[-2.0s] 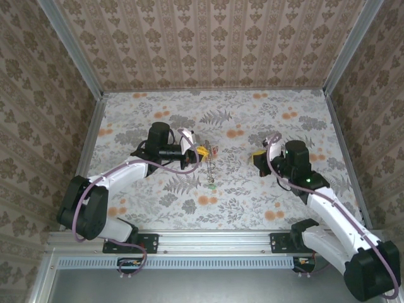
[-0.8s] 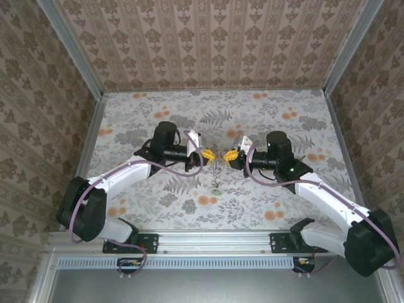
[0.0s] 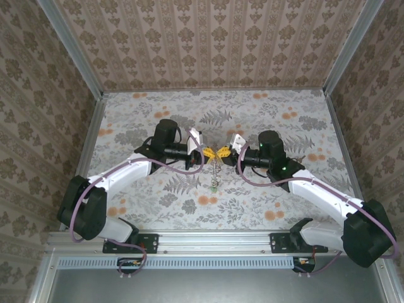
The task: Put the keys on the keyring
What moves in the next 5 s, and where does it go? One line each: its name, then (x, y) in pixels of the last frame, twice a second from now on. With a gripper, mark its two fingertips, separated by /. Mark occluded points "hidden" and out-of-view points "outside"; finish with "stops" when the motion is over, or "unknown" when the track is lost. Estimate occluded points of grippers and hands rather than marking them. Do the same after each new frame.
large metal keyring holder: (215, 165) (215, 164) (217, 163) (215, 165) (210, 167) (205, 165) (207, 166) (204, 168) stops
green-tagged key: (214, 189) (215, 188) (218, 186) (227, 188) (218, 189) (205, 191) (215, 190) (209, 192) (206, 191) stops
red-tagged key: (219, 157) (220, 155) (225, 152) (219, 153) (211, 156) (211, 155) (214, 156) (208, 156) stops
yellow-tagged key: (219, 157) (220, 161) (223, 175) (232, 170) (232, 170) (232, 170) (232, 170) (233, 171) (234, 171) stops
robot's left gripper: (214, 157)/(214, 157) (214, 155)/(214, 155) (215, 156)/(215, 156) (212, 157)/(212, 157) (207, 159)/(207, 159) (205, 158)/(205, 158) (205, 159)/(205, 159) (201, 161)/(201, 161) stops
robot's right gripper: (218, 154)/(218, 153) (220, 152)/(220, 151) (223, 156)/(226, 151) (232, 155)/(238, 150) (231, 160)/(239, 159) (239, 162)/(248, 162) (237, 161)/(244, 159) (228, 168)/(234, 164) (229, 168)/(234, 165) (233, 165)/(235, 163) (236, 159)/(239, 158)

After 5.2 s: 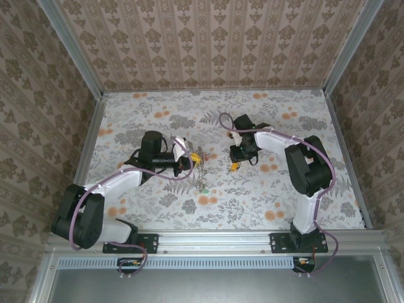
large metal keyring holder: (201, 169) (201, 169) (201, 169) (201, 169) (202, 168) (203, 168) (204, 167) (208, 169) (213, 172) stops
red-tagged key: (207, 157) (206, 157) (206, 157) (207, 157) (207, 156) (208, 156) (209, 156) (213, 158) (218, 162) stops
yellow-tagged key: (234, 167) (233, 167) (232, 167) (232, 167) (232, 167) (231, 165) (230, 163) (230, 161) (226, 160) (217, 163) (215, 163)
robot's left gripper: (200, 160)/(200, 160) (200, 160)/(200, 160) (200, 160)/(200, 160) (200, 160)/(200, 160) (200, 159)/(200, 159) (201, 159)/(201, 159) (201, 158)/(201, 158) (207, 163)/(207, 163) (211, 164)/(211, 164) stops
robot's right gripper: (234, 160)/(239, 159) (235, 161)/(238, 160) (236, 163)/(240, 162) (238, 162)/(238, 162) (237, 162)/(239, 161) (237, 162)/(239, 162) (238, 161)/(238, 161) (233, 157)/(233, 157) (223, 161)/(223, 161) (216, 162)/(216, 161) (214, 161)/(214, 160)

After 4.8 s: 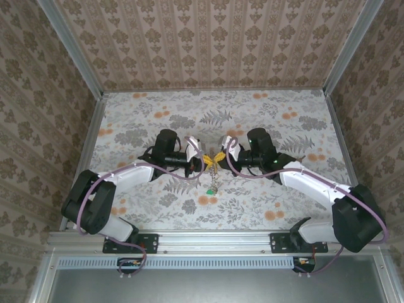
robot's right gripper: (215, 160)/(215, 160) (216, 158)/(216, 158) (218, 158)/(219, 157) (225, 161)/(228, 154) (219, 163)/(222, 157) (216, 162)/(217, 158) (217, 161)/(217, 161) (217, 163)/(218, 163) (219, 166)/(219, 164) stops

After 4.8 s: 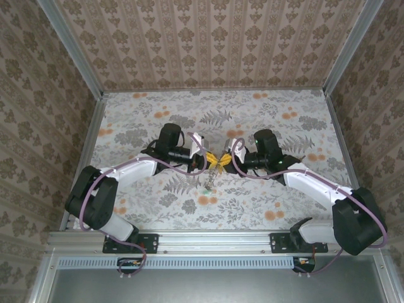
green-tagged key: (207, 193) (226, 196) (213, 196) (213, 194) (217, 196) (208, 193) (210, 195) stops
red-tagged key: (222, 162) (221, 170) (220, 165) (218, 163) stops

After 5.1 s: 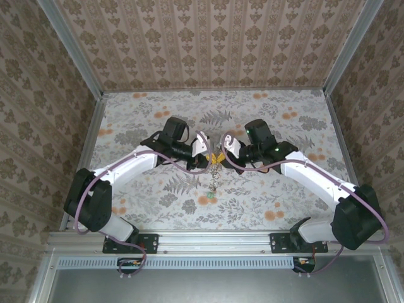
green-tagged key: (210, 196) (213, 196) (213, 196) (213, 195) (214, 196) (213, 195) (211, 194) (209, 194) (207, 193) (206, 185) (227, 189)

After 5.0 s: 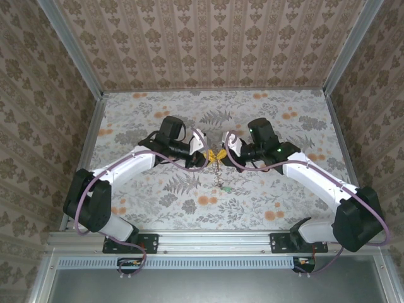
large metal keyring holder: (217, 167) (215, 169) (218, 169) (214, 168) (204, 170) (215, 180) (217, 180) (217, 181) (216, 181) (215, 180) (211, 174)
green-tagged key: (227, 189) (222, 194) (232, 193) (210, 189) (201, 191) (199, 193) (201, 195) stops
red-tagged key: (218, 160) (218, 160) (219, 157) (212, 157) (211, 163) (229, 170) (234, 179) (235, 181) (234, 181) (232, 182) (225, 181)
yellow-tagged key: (218, 159) (216, 161) (219, 163) (217, 166) (209, 172) (226, 173) (233, 185) (234, 187) (233, 187) (231, 188) (222, 188)
robot's left gripper: (215, 159)/(215, 161) (215, 162)/(215, 162) (216, 160)/(216, 160) (210, 161)/(210, 161) (206, 164)/(206, 164) (224, 175)/(224, 177) (216, 166)/(216, 169) (207, 165)/(209, 166) (206, 174)/(208, 174) (206, 174)/(207, 174) (198, 153)/(202, 154)
robot's right gripper: (217, 158)/(217, 158) (217, 160)/(218, 159) (220, 163)/(221, 160) (226, 159)/(229, 153) (237, 148)/(244, 143) (247, 147)/(255, 148) (236, 162)/(243, 164) (229, 170)/(236, 171) (227, 172)/(232, 173) (226, 171)/(229, 172) (224, 163)/(226, 164)

